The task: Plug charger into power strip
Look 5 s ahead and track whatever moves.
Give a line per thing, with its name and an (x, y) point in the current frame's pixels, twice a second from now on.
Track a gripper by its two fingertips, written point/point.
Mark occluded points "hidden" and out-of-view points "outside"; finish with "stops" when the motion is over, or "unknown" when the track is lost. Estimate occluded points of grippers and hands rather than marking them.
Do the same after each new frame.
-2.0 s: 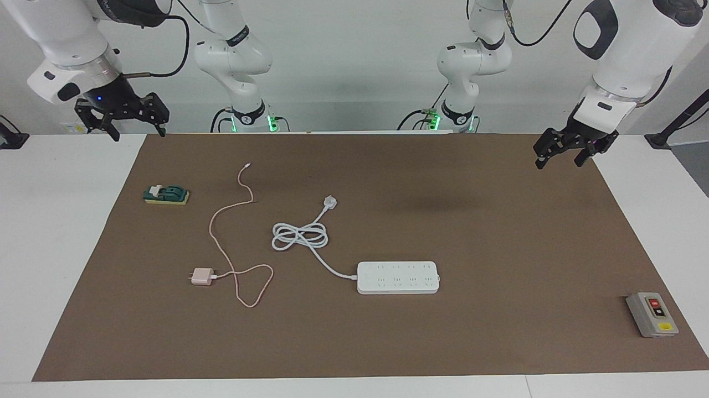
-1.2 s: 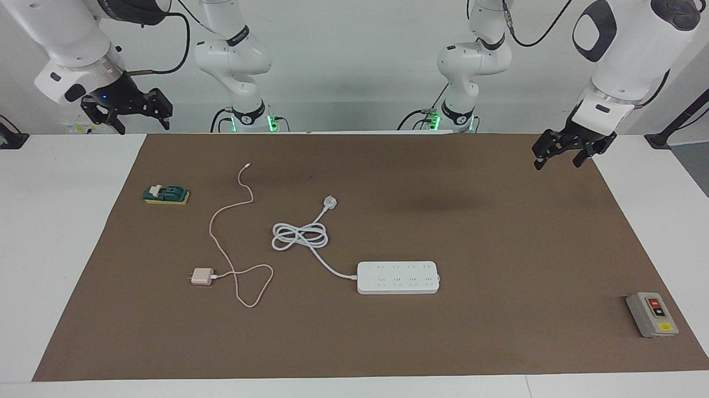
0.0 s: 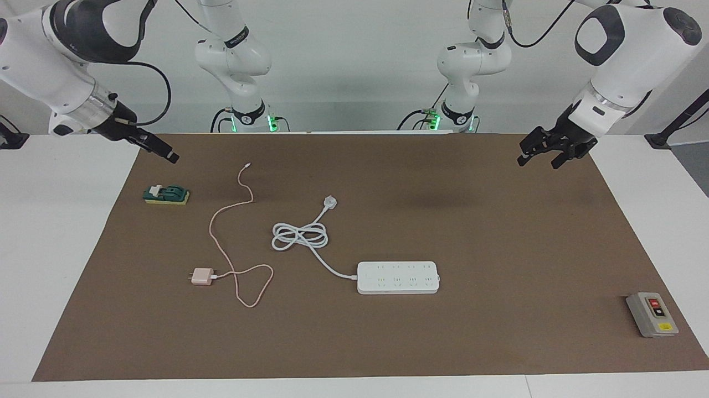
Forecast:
pink charger: (202, 276) (202, 276) (202, 276) (202, 276) (202, 276) (203, 275) (208, 272) (209, 271) (210, 273) (214, 274) (219, 272)
robot's left gripper: (523, 163)/(555, 165) (480, 164)/(494, 180) (445, 167)/(448, 187) (422, 188)/(418, 211) (400, 191)/(395, 213) (397, 194)/(392, 213) (392, 194)/(387, 213) (390, 195)/(385, 214) stops
robot's right gripper: (151, 149)/(175, 159) (176, 185)/(182, 206) (191, 213)/(190, 238) (198, 232)/(196, 258) (194, 247)/(192, 274) (196, 254)/(194, 281) (202, 260)/(200, 287) (203, 262)/(201, 289) (213, 268)/(211, 295) (218, 273)/(217, 288) (224, 272)/(223, 287)

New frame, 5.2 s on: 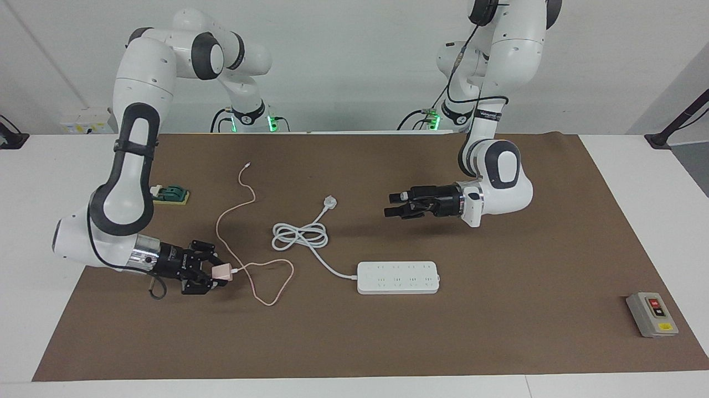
pink charger: (222, 272) (250, 255) (292, 247) (358, 230) (392, 223) stops
robot's left gripper: (394, 199)/(388, 212) (414, 196)/(406, 209) (421, 196)/(412, 207) (417, 196)/(409, 207) (402, 199)/(397, 211) (402, 199)/(398, 216) (405, 205)/(402, 222) (405, 212)/(403, 229) (405, 212)/(403, 230) (401, 212)/(400, 229) (396, 218)/(395, 226)
robot's right gripper: (229, 266)/(228, 282) (260, 249)/(260, 266) (322, 237)/(324, 254) (363, 227)/(366, 244) (393, 218)/(396, 235) stops

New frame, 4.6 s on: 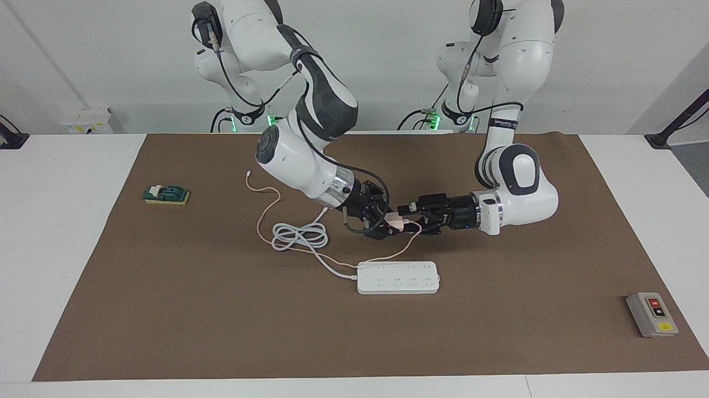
pink charger: (394, 221) (393, 221) (394, 221) (416, 229) (442, 233) (495, 211) (577, 173) (606, 172) (603, 172) (579, 180) (545, 192)
robot's left gripper: (400, 212)/(399, 228) (395, 219)/(395, 226) (393, 218)/(393, 225) (399, 221)/(399, 228) (449, 231)/(452, 236) (515, 194)/(523, 197) (584, 168)/(595, 170) (603, 169)/(614, 169) (602, 168)/(613, 166) (581, 182)/(587, 175) (533, 201)/(534, 191)
robot's right gripper: (394, 217)/(396, 234) (393, 217)/(396, 233) (392, 214)/(395, 234) (387, 206)/(390, 237) (359, 200)/(360, 232) (310, 186)/(316, 215) (242, 181)/(265, 195) (176, 174)/(214, 175) (143, 150)/(186, 146) (125, 137)/(168, 133) (122, 139)/(166, 136)

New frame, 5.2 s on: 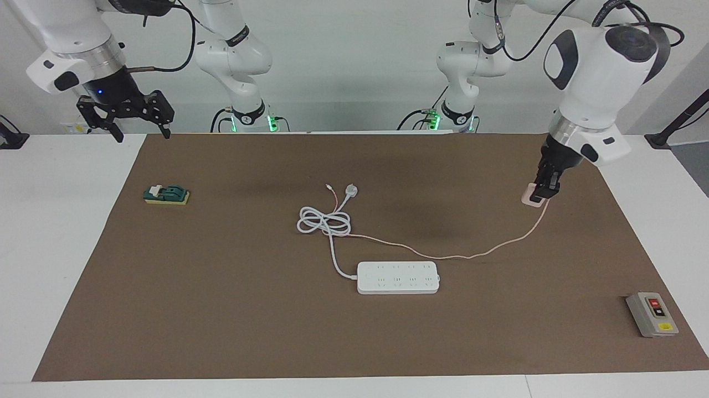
pink charger: (533, 196) (506, 233) (486, 255) (457, 270) (442, 265) (439, 264) (433, 262) stops
robot's left gripper: (519, 213)/(518, 203) (509, 238)/(507, 228) (487, 262)/(482, 251) (461, 275)/(457, 264) (446, 270)/(443, 259) (440, 269)/(437, 259) (435, 266)/(432, 256) (431, 266)/(429, 256) stops

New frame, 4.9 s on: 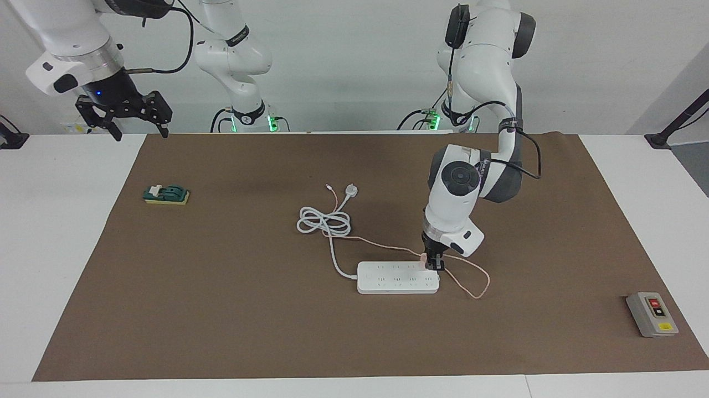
robot's left gripper: (429, 267)/(428, 257) (429, 268)/(427, 257) (429, 268)/(427, 258) (432, 269)/(431, 249) (455, 245)/(454, 215) (505, 212)/(511, 185) (567, 164)/(592, 151) (571, 154)/(604, 148) (552, 145)/(586, 140) (528, 147)/(564, 144) (526, 150)/(563, 147)

